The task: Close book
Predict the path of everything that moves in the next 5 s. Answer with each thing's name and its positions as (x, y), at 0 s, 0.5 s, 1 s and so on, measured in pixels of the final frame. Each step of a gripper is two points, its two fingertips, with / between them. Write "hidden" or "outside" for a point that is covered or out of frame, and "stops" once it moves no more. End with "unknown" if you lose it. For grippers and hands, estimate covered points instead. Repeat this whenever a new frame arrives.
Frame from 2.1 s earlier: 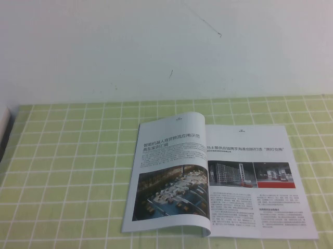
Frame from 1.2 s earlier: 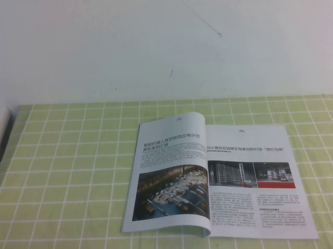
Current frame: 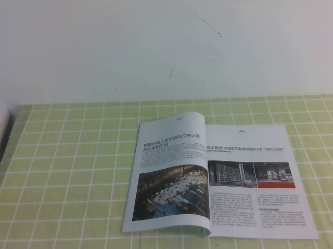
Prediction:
magazine with Chinese text: (217, 179) (217, 179) (217, 179) (217, 179) (217, 179) (217, 179) (217, 180) (220, 182) (246, 182) (254, 186) (254, 187)
left gripper: outside outside (48, 162)/(50, 172) (81, 152)/(82, 161) (117, 153)/(118, 161) (142, 167)/(141, 174) (143, 165)/(143, 173) (151, 167)/(151, 174) (221, 172)/(221, 184) (240, 151)/(234, 165) (133, 89)/(137, 129)
right gripper: outside outside outside (292, 168)/(296, 176) (290, 182)/(293, 190) (285, 206)/(289, 214) (284, 208)/(288, 216) (284, 211)/(287, 218) (284, 211)/(287, 218) outside outside

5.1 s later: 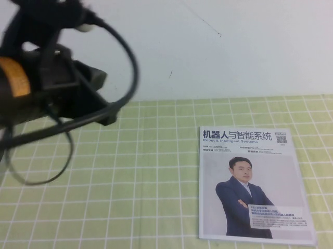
left gripper: (106, 75)/(113, 121) outside (4, 198)/(6, 205) outside outside outside outside outside outside outside outside

